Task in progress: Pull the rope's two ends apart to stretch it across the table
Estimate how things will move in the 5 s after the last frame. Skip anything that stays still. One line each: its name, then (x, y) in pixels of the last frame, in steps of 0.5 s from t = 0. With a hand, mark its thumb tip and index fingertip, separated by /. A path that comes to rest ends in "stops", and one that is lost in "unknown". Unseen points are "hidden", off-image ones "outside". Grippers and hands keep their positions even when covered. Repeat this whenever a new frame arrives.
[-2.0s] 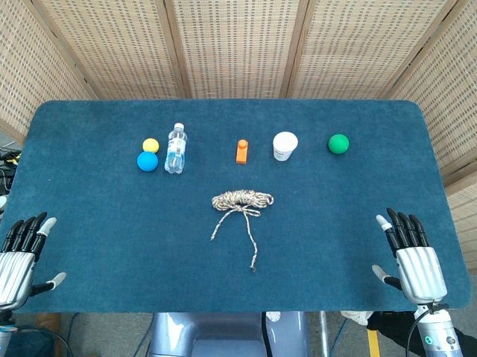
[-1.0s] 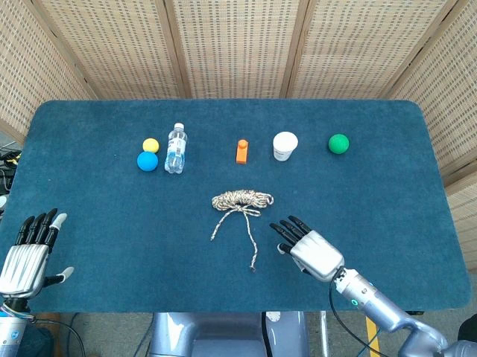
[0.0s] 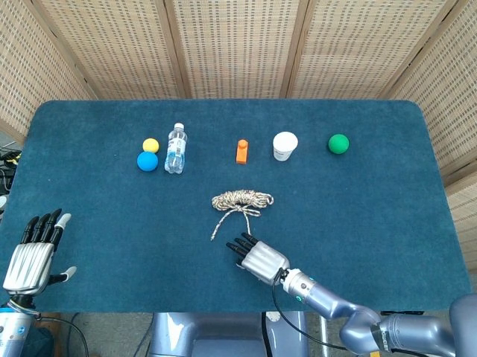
left robot hand: (75, 268)/(70, 215) (76, 269)/(71, 215) (77, 269)/(72, 216) (76, 269)/(72, 216) (76, 269)/(71, 215) (76, 268)/(71, 215) (76, 269)/(72, 215) (78, 268)/(74, 215) (101, 254)/(107, 205) (156, 233)/(173, 208) (193, 230)/(204, 218)
right robot hand: (248, 266)/(238, 264) (262, 256)/(257, 252) (279, 240)/(273, 234) (280, 243)/(270, 225) (275, 244)/(267, 227) (274, 246)/(266, 231) (274, 243)/(268, 233) (273, 240)/(269, 235) (277, 233)/(273, 228) stops

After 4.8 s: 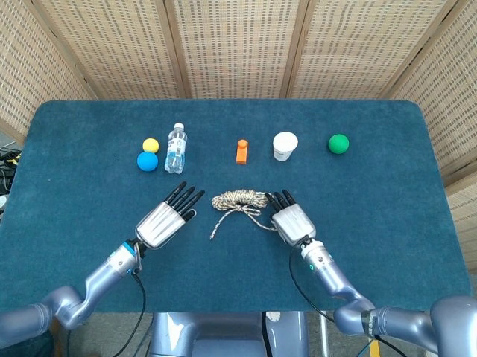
coiled speckled rope: (243, 203) (243, 203) (243, 203) (243, 203) (243, 203) (243, 203) (243, 203) (243, 203) (241, 205) (240, 203) (235, 197)
left robot hand: (181, 227)/(195, 213) (206, 234)/(215, 224) (215, 236)/(223, 232) (215, 235)/(222, 234) (216, 234)/(220, 233) (216, 234)/(218, 232) (215, 234)/(218, 232) (212, 230)/(214, 228) (195, 218)/(198, 216) (162, 201)/(165, 198) (135, 193)/(139, 190)
right robot hand: (278, 231)/(274, 228) (277, 231)/(274, 227) (277, 231)/(274, 227) (277, 230)/(274, 226) (277, 230)/(274, 226) (278, 230)/(274, 226) (278, 230)/(274, 226) (279, 229)/(276, 225) (286, 224)/(283, 221) (302, 212)/(299, 209) (323, 203)/(320, 200)

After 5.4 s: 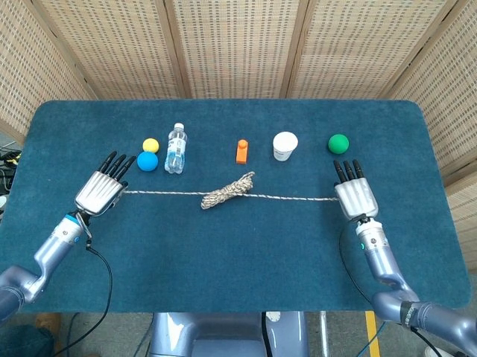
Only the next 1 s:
coiled speckled rope: (230, 192) (235, 200) (236, 202)
left robot hand: (121, 194)/(124, 190) (111, 199)/(117, 157) (65, 237)/(55, 184)
right robot hand: (339, 201)/(336, 197) (341, 207)/(333, 168) (372, 235)/(368, 187)

